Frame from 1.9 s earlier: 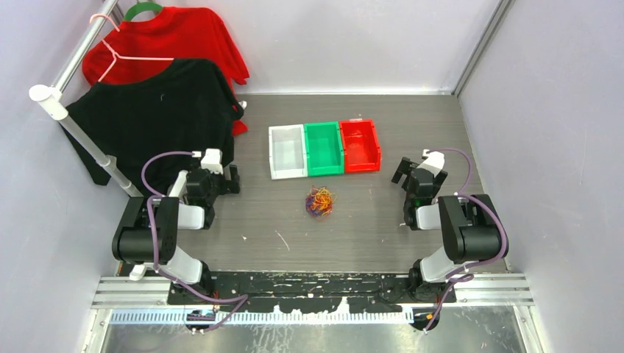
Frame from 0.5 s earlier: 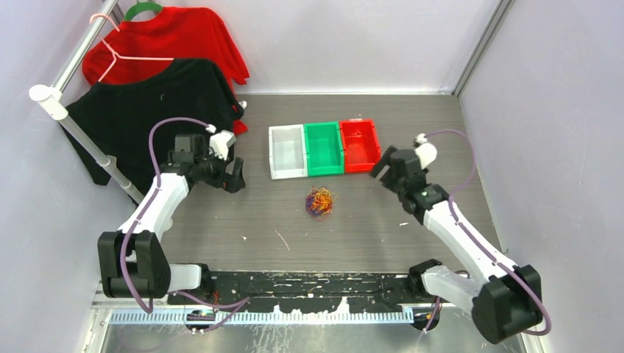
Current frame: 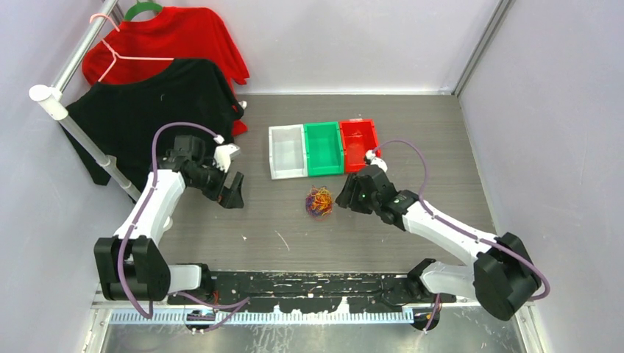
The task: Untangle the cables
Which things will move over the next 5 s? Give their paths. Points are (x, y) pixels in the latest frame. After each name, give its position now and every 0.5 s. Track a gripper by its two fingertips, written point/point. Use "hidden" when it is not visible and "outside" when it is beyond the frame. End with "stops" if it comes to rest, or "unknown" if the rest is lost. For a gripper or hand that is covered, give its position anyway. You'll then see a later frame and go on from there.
orange cable: (322, 200) (322, 200) (321, 200) (318, 199) (310, 194) (293, 201) (282, 213) (280, 214) (277, 208) (274, 203) (270, 207)
yellow cable: (322, 201) (322, 201) (322, 201) (319, 201) (310, 197) (294, 203) (283, 216) (282, 216) (280, 213) (278, 213) (272, 215)
yellow cable: (321, 203) (321, 203) (321, 203) (318, 203) (310, 198) (294, 206) (283, 218) (283, 219) (281, 216) (280, 217) (273, 220)
red cable: (321, 204) (321, 204) (321, 204) (318, 205) (310, 202) (294, 210) (283, 222) (283, 223) (281, 220) (279, 220) (273, 223)
purple cable: (315, 205) (315, 205) (315, 206) (313, 206) (305, 203) (290, 213) (281, 225) (282, 225) (280, 223) (275, 222) (268, 224)
robot's left gripper: (224, 192)/(243, 204) (224, 194)/(243, 207) (227, 197)/(245, 211) (230, 198)/(248, 212) (234, 200)/(251, 215) (254, 187)/(270, 200) (270, 200)/(280, 202) (277, 199)/(281, 200) (275, 193)/(275, 193) (269, 182)/(269, 182) (270, 187)/(270, 187)
robot's right gripper: (337, 201)/(351, 204) (331, 204)/(333, 204) (328, 193)/(332, 194) (330, 201)/(331, 201) (319, 188)/(319, 188) (302, 196)/(302, 196) (291, 205)/(291, 205) (286, 206)/(286, 206) (284, 204)/(284, 204) (290, 210)/(308, 205) (283, 197)/(309, 189)

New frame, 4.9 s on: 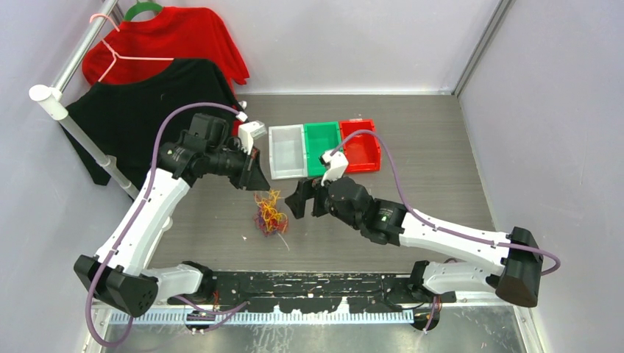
orange cable: (270, 207) (270, 211) (269, 205) (270, 201) (274, 198) (271, 202) (274, 204) (261, 209) (269, 204) (276, 192) (278, 173)
yellow cable: (272, 215) (273, 218) (271, 218) (272, 217) (282, 212) (275, 214) (278, 212) (266, 223) (276, 218) (283, 216) (287, 217)
yellow cable: (273, 219) (275, 222) (270, 225) (271, 225) (284, 216) (276, 218) (279, 216) (267, 228) (277, 223) (282, 221) (286, 221)
red cable: (273, 222) (274, 224) (269, 225) (270, 224) (282, 215) (274, 218) (278, 216) (264, 227) (278, 225) (283, 228) (285, 231)
purple cable: (268, 224) (269, 225) (267, 230) (270, 230) (280, 218) (271, 223) (275, 220) (261, 231) (271, 227) (275, 223) (277, 219)
robot's left gripper: (269, 186)/(270, 187) (271, 187)/(271, 187) (273, 183)/(274, 183) (272, 167)/(273, 167) (269, 161)/(270, 162) (271, 168)/(272, 168) (272, 169)/(272, 169) (272, 172)/(272, 173) (274, 165)/(274, 166) (274, 154)/(275, 155) (268, 134)/(269, 135)
robot's right gripper: (287, 200)/(312, 191) (272, 196)/(296, 187) (266, 181)/(290, 176) (269, 185)/(292, 181) (293, 184)/(316, 181) (282, 183)/(305, 172) (271, 180)/(294, 169) (255, 173)/(279, 165) (247, 174)/(268, 171) (265, 181)/(284, 180) (276, 191)/(295, 191)

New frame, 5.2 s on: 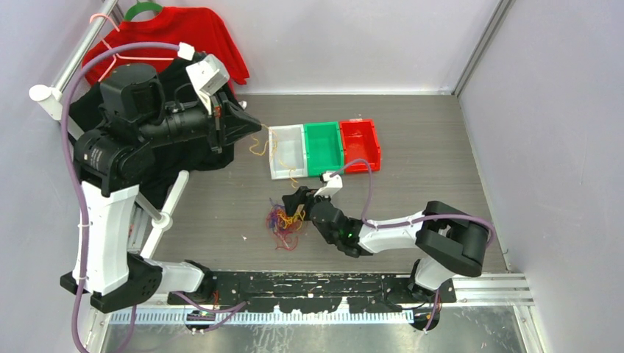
orange cable: (277, 164) (247, 115) (161, 39) (245, 125) (256, 170) (255, 167) (254, 170) (272, 157) (339, 114) (351, 110) (355, 137)
robot's left gripper: (262, 123)/(262, 124) (215, 63)/(216, 64) (149, 20)/(151, 20) (227, 99)/(228, 100) (253, 138)/(254, 139) (253, 141)/(254, 142) (254, 143)/(254, 143) (246, 144)/(256, 153) (235, 164)/(257, 185) (232, 177)/(253, 198) (233, 178)/(254, 199)
robot's right gripper: (284, 196)/(303, 196) (297, 204)/(318, 205) (298, 203)/(320, 204) (279, 185)/(302, 172) (260, 198)/(278, 170) (256, 190)/(264, 178) (254, 179)/(259, 173) (283, 147)/(283, 147) (347, 117)/(347, 117) (361, 113)/(362, 113) (360, 133)/(360, 133)

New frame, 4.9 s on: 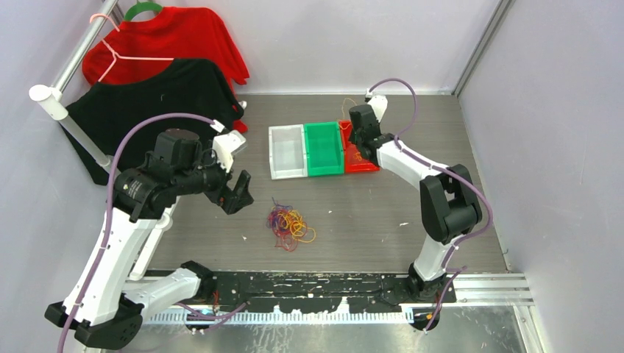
orange cable: (354, 135) (362, 153) stops
yellow cable: (296, 226) (296, 226) (296, 226) (296, 226) (296, 226) (296, 226) (294, 223) (286, 211) (278, 218) (270, 223) (270, 219)
yellow cable: (290, 223) (290, 223) (290, 223) (290, 223) (290, 223) (290, 223) (289, 222) (286, 218) (280, 225) (273, 231) (274, 232)
red cable: (285, 232) (285, 232) (285, 232) (285, 232) (285, 232) (285, 232) (285, 231) (287, 227) (279, 233) (269, 240) (268, 240)
purple cable: (279, 217) (279, 217) (279, 217) (279, 217) (279, 217) (279, 217) (279, 218) (283, 223) (280, 230) (269, 234) (267, 232)
robot's left gripper: (233, 178)/(253, 199) (234, 177)/(254, 199) (234, 175)/(254, 197) (239, 190)/(256, 209) (244, 201)/(255, 216) (245, 204)/(254, 219) (244, 200)/(253, 217) (244, 188)/(255, 209) (254, 187)/(264, 205) (260, 194)/(264, 201) (263, 187)/(263, 187)
robot's right gripper: (359, 133)/(360, 133) (357, 145)/(370, 148) (354, 133)/(372, 138) (312, 163)/(332, 163) (306, 229)/(320, 225) (308, 236)/(318, 235) (313, 222)/(313, 222) (285, 192)/(285, 192) (267, 193)/(267, 193) (259, 194)/(259, 194) (269, 197)/(279, 193)

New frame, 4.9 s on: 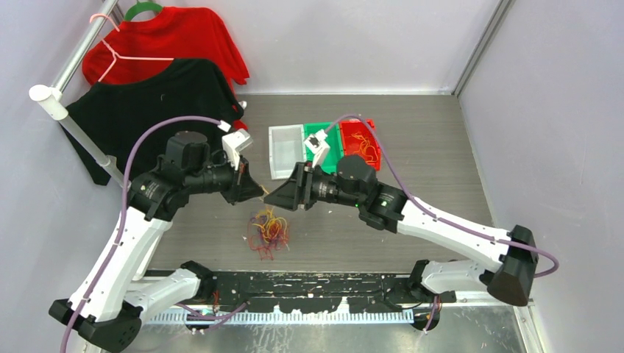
yellow cable: (270, 220) (268, 203) (258, 187) (252, 165) (231, 142) (235, 151) (256, 178) (262, 190) (278, 186) (347, 147) (362, 147)
yellow cable: (273, 231) (285, 236) stops
red cable: (267, 240) (277, 242) (275, 239) (277, 236) (283, 236) (288, 235) stops
robot's left gripper: (263, 190)/(264, 190) (259, 171)/(260, 172) (252, 154)/(253, 155) (243, 131)/(244, 132) (220, 101)/(221, 102) (223, 115)/(224, 116) (251, 161)/(251, 162) (258, 177)/(259, 177) (242, 159)/(263, 181) (222, 163)/(250, 182) (222, 168)/(248, 189)
robot's right gripper: (265, 197)/(274, 194) (278, 193)/(293, 189) (262, 204)/(277, 196) (255, 203)/(269, 196) (271, 214)/(284, 210) (273, 211)/(296, 201) (271, 203)/(289, 179) (255, 198)/(268, 174) (270, 172)/(270, 172) (358, 132)/(358, 132) (366, 123)/(367, 124)

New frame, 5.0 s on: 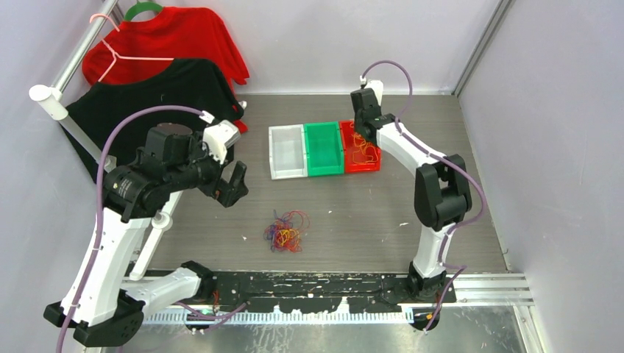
yellow cable: (285, 237) (285, 237) (285, 237) (285, 237) (285, 237) (286, 237) (296, 234) (298, 235) (291, 226) (275, 217) (264, 218)
red cable: (290, 233) (290, 233) (290, 233) (290, 233) (289, 233) (289, 231) (298, 228) (302, 227) (310, 216) (312, 203) (312, 192)
purple cable: (278, 233) (278, 233) (278, 233) (278, 233) (278, 233) (279, 233) (288, 232) (291, 233) (287, 225) (274, 218) (265, 219)
robot's left gripper: (222, 168)/(248, 190) (227, 170)/(251, 192) (232, 181)/(252, 202) (237, 197)/(252, 216) (243, 208)/(255, 224) (245, 210)/(256, 227) (256, 212)/(265, 227) (272, 220)/(280, 235) (273, 221)/(274, 221) (241, 204)/(241, 205) (226, 214)/(226, 215)
robot's right gripper: (364, 125)/(366, 125) (356, 124)/(371, 125) (309, 189)/(322, 186) (303, 222)/(317, 217) (298, 242)/(309, 236) (280, 233)/(288, 230) (305, 225)/(305, 224) (315, 229)/(315, 229) (332, 211)/(333, 211) (354, 201)/(354, 201) (379, 169)/(379, 169)

